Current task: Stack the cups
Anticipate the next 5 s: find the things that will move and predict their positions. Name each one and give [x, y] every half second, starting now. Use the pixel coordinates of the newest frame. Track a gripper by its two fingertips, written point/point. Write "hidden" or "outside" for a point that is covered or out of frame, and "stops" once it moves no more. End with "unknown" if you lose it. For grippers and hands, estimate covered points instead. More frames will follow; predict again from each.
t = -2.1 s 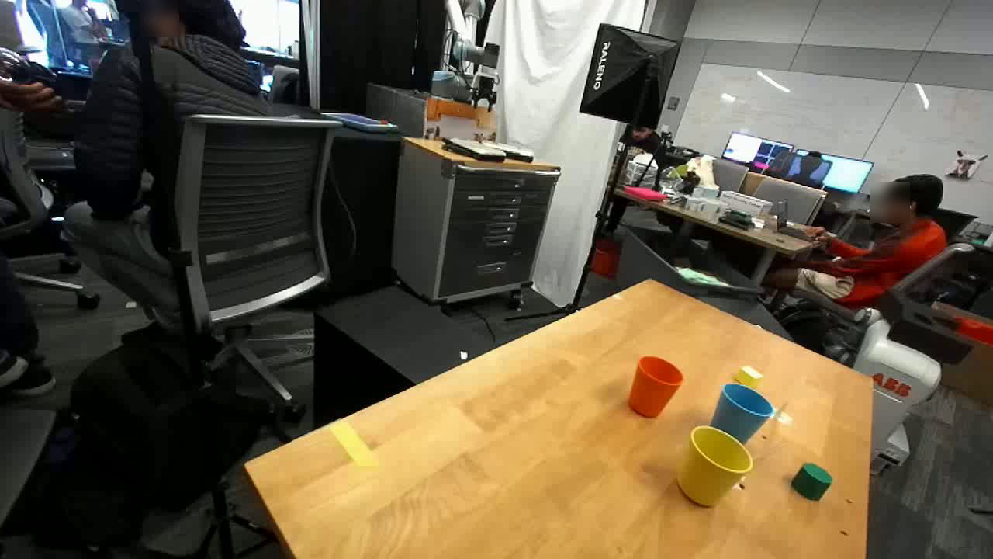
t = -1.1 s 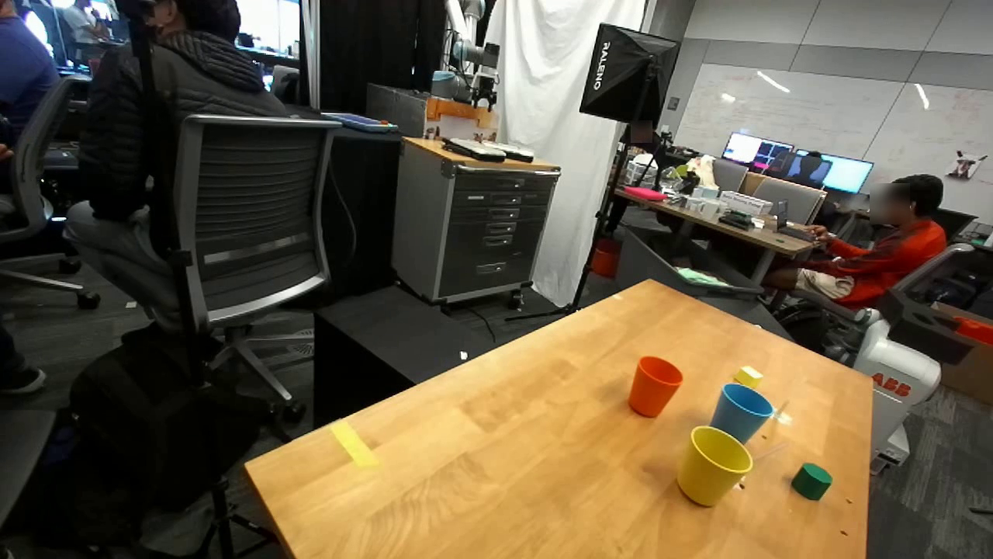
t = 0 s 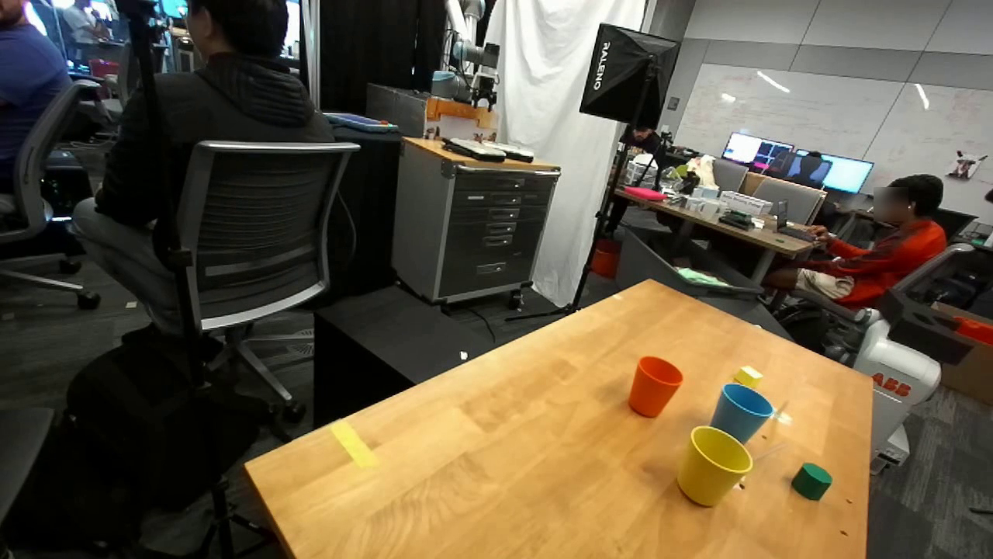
gripper: outside [914, 240]/[882, 244] [883, 291]/[836, 295] [854, 345]/[808, 348] [829, 375]/[785, 380] [811, 395]/[769, 402] [770, 418]/[731, 429] [746, 430]/[709, 443] [752, 428]/[714, 439] [761, 440]/[722, 451] [747, 454]/[724, 460]

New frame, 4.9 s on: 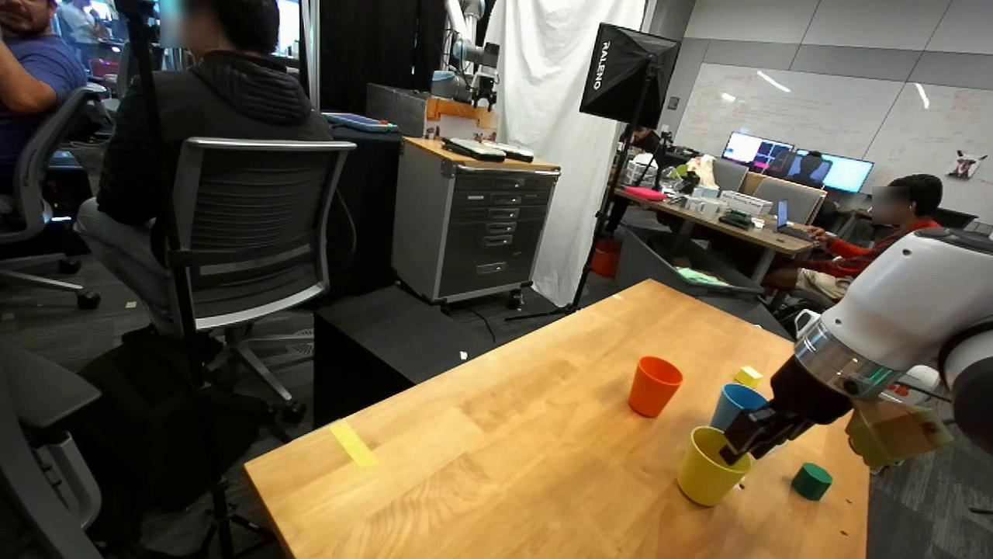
yellow cup: [714, 466] [711, 462] [705, 440] [695, 396] [684, 351] [693, 329] [708, 320] [685, 308] [682, 317] [684, 330] [686, 343]
gripper: [749, 453]/[724, 460] [731, 451]/[728, 452] [725, 433]/[722, 434] [712, 386]/[709, 386] [707, 348]/[704, 347] [717, 328]/[714, 327] [731, 319]/[728, 318] [709, 302]/[706, 301] [694, 313]/[691, 312] [713, 333]/[710, 332] [709, 341]/[706, 340]

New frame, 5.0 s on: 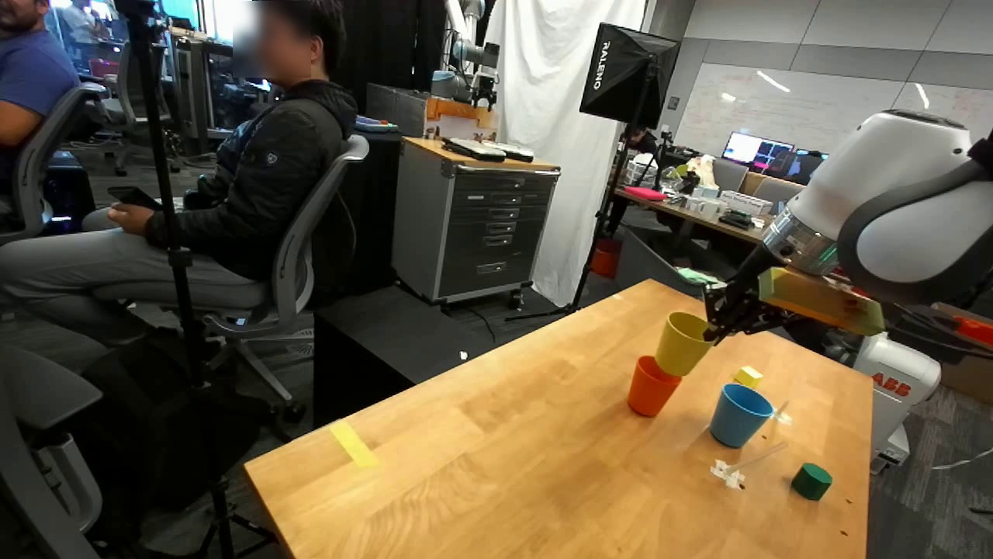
yellow cup: [686, 343] [687, 344] [685, 344] [671, 342] [662, 344] [670, 351] [679, 357] [672, 365] [659, 374] [646, 383] [645, 384]
gripper: [709, 341]/[706, 340] [708, 334]/[706, 333] [710, 343]/[707, 342] [694, 335]/[691, 334] [684, 341]/[682, 340] [688, 345]/[685, 344] [699, 355]/[696, 355] [709, 353]/[706, 352] [684, 369]/[681, 368] [674, 375]/[660, 371] [689, 367]/[649, 355]

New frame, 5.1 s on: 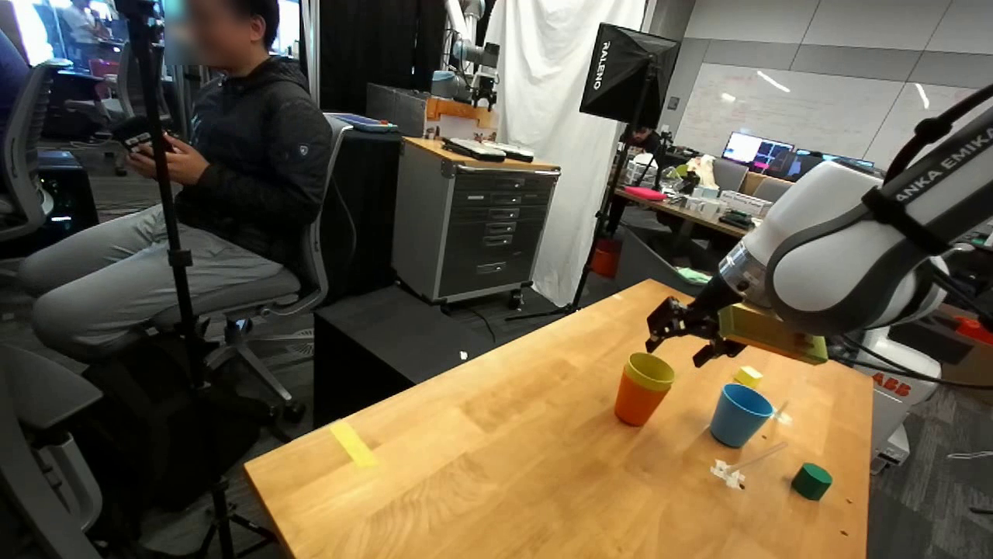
gripper: [691, 363]/[649, 350] [707, 319]/[661, 307] [765, 307]/[718, 300] [802, 348]/[755, 347] [797, 380]/[757, 384] [816, 380]/[774, 380] [800, 390]/[756, 387] [770, 382]/[727, 379] [763, 399]/[720, 397] [760, 410]/[717, 408] [751, 411]/[714, 410]

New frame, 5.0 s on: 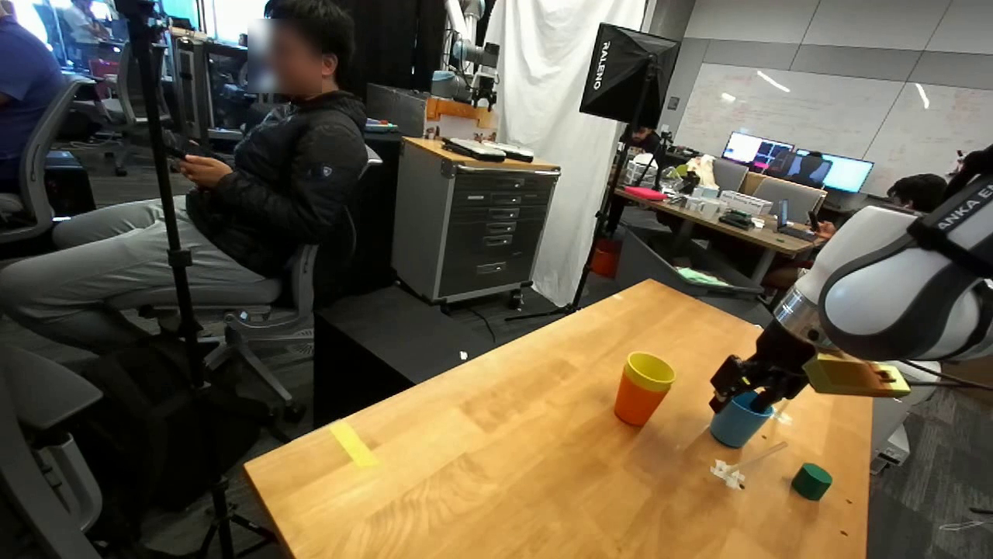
blue cup: [740, 416] [744, 422] [745, 424] [733, 405] [720, 369] [712, 337] [702, 337] [688, 341] [672, 343] [670, 357] [670, 364]
gripper: [751, 411]/[714, 410] [736, 415]/[722, 415] [730, 412]/[727, 412] [723, 400]/[720, 400] [706, 347]/[703, 347] [702, 318]/[699, 318] [695, 325]/[692, 325] [677, 324]/[674, 324] [659, 328]/[656, 329] [659, 342]/[656, 343] [659, 352]/[656, 353]

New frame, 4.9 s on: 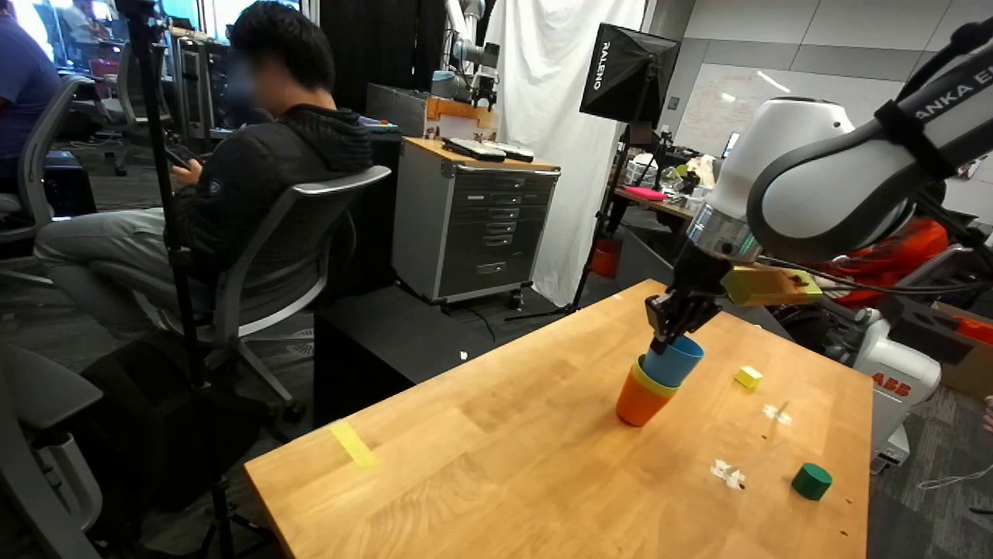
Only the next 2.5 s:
gripper: [659, 350]/[656, 351] [659, 357]/[657, 358] [650, 360]/[647, 361] [651, 359]/[637, 361] [660, 334]/[623, 339] [673, 306]/[637, 314]

